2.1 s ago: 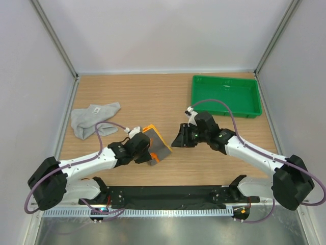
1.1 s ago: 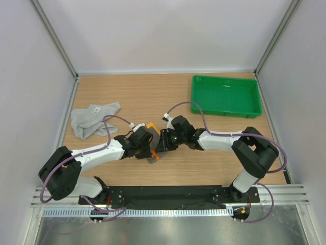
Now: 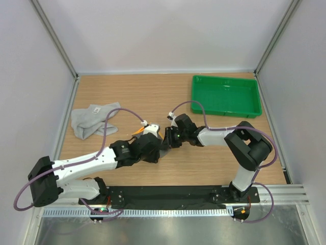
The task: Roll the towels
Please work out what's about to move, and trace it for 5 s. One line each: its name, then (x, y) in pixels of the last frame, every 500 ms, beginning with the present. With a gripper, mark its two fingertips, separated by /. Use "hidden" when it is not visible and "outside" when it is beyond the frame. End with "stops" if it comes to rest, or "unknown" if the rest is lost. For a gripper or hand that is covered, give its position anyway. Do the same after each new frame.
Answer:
orange and dark grey towel: (151, 142) (150, 140) (149, 138) (149, 136) (152, 136) (166, 143) (167, 146) (164, 146) (161, 142) (160, 139) (159, 137)
robot's left gripper: (151, 153)/(159, 155) (152, 155)/(159, 158) (151, 157)/(159, 160) (153, 155)/(161, 158) (160, 154)/(160, 154) (170, 155)/(171, 155) (170, 160)/(170, 160) (166, 159)/(167, 159) (164, 154)/(164, 153) (162, 151)/(163, 150) (154, 147)/(159, 146)
robot's right gripper: (161, 148)/(164, 147) (161, 148)/(164, 147) (161, 148)/(163, 147) (160, 144)/(162, 144) (158, 139)/(169, 138) (176, 131)/(192, 131) (180, 138)/(195, 141) (175, 150)/(188, 152) (168, 149)/(180, 152) (167, 147)/(170, 147) (167, 142)/(168, 142)

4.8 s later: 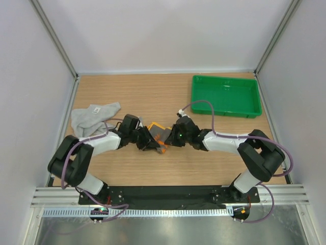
robot's left gripper: (157, 148)/(159, 146) (155, 147)/(162, 149) (158, 146)/(165, 148) (164, 149)/(165, 149) (161, 142)/(162, 142) (156, 138)/(157, 138) (156, 138)/(156, 138) (149, 139)/(157, 139) (156, 145)/(165, 148) (161, 149)/(167, 151) (163, 149)/(165, 149)
robot's right gripper: (166, 142)/(167, 143) (167, 143)/(167, 143) (167, 145)/(168, 145) (167, 146)/(169, 146) (168, 141)/(181, 143) (163, 135)/(174, 138) (163, 133)/(167, 134) (166, 137)/(168, 138) (167, 142)/(169, 142) stops

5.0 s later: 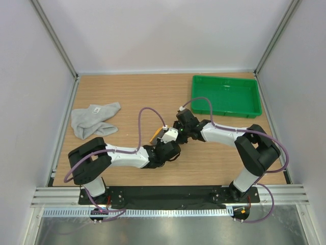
orange and dark grey towel: (162, 139) (164, 140) (168, 142) (169, 143) (165, 136) (162, 131) (160, 130) (163, 116) (186, 86) (204, 92) (202, 97)
robot's left gripper: (163, 149)/(165, 149) (163, 151)/(165, 152) (164, 151)/(165, 152) (163, 153)/(165, 153) (161, 146)/(163, 145) (158, 141)/(159, 140) (157, 139)/(157, 137) (154, 136)/(156, 134) (143, 135)/(148, 132) (142, 137)/(147, 134) (143, 137)/(147, 135)
robot's right gripper: (168, 142)/(170, 143) (167, 144)/(174, 146) (166, 140)/(179, 143) (170, 131)/(184, 135) (172, 129)/(186, 132) (164, 130)/(176, 134) (157, 130)/(165, 132) (156, 127)/(158, 127) (193, 74)/(194, 74) (202, 99)/(203, 100) (201, 101)/(202, 102)

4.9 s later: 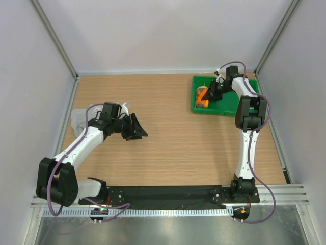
light grey panda towel: (93, 120) (93, 120) (93, 120) (93, 120) (93, 120) (93, 120) (93, 120) (93, 120) (93, 120) (117, 135) (131, 151)
robot's left gripper: (143, 137)/(147, 135) (141, 138)/(146, 135) (138, 138)/(143, 136) (126, 132)/(140, 128) (99, 117)/(118, 113) (84, 123)/(104, 117) (100, 118)/(117, 115) (107, 132)/(120, 128) (116, 127)/(116, 127) (125, 135)/(125, 135) (113, 159)/(113, 159)
robot's right gripper: (202, 101)/(203, 101) (199, 99)/(208, 102) (204, 87)/(216, 91) (194, 99)/(207, 101) (194, 108)/(208, 108) (194, 114)/(206, 114) (194, 119)/(206, 119) (194, 120)/(206, 120) (193, 120)/(205, 121) (162, 126)/(175, 126) (139, 123)/(152, 121)

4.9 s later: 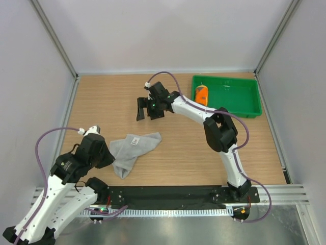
light grey panda towel: (131, 151) (130, 152) (129, 153) (131, 154) (148, 138) (157, 145) (158, 150) (158, 151) (159, 150) (165, 149) (166, 150)
robot's left gripper: (114, 158)/(114, 158) (113, 160)/(113, 160) (112, 160)/(113, 160) (112, 160)/(112, 160) (114, 150)/(114, 150) (112, 138)/(112, 138) (108, 134)/(126, 133) (118, 150)/(132, 144) (129, 163)/(143, 157) (128, 164)/(141, 158) (124, 163)/(138, 158)
robot's right gripper: (138, 120)/(151, 119) (135, 141)/(145, 139) (138, 143)/(146, 141) (145, 143)/(145, 143) (173, 108)/(173, 108) (204, 120)/(204, 120) (197, 140)/(215, 142) (195, 134)/(213, 135) (183, 137)/(192, 138) (189, 125)/(200, 129) (203, 122)/(220, 128)

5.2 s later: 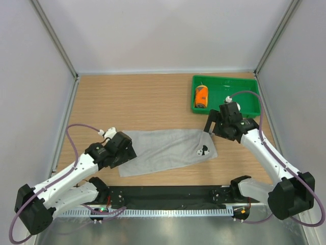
light grey panda towel: (166, 151) (166, 151) (167, 150) (168, 148) (174, 143) (168, 146) (158, 142) (155, 141) stops
robot's left gripper: (120, 162)/(134, 155) (117, 174)/(128, 168) (129, 164)/(129, 164) (132, 159)/(132, 159) (132, 145)/(132, 145) (116, 133)/(116, 133) (112, 117)/(126, 107) (112, 136)/(124, 125) (119, 151)/(130, 141) (120, 148)/(129, 140) (121, 148)/(129, 139)
robot's right gripper: (205, 130)/(222, 136) (206, 138)/(223, 144) (209, 151)/(220, 158) (211, 158)/(212, 159) (218, 130)/(218, 130) (220, 131)/(220, 131) (193, 110)/(207, 118) (204, 124)/(216, 129) (198, 140)/(206, 143) (199, 140)/(204, 141) (199, 139)/(203, 140)

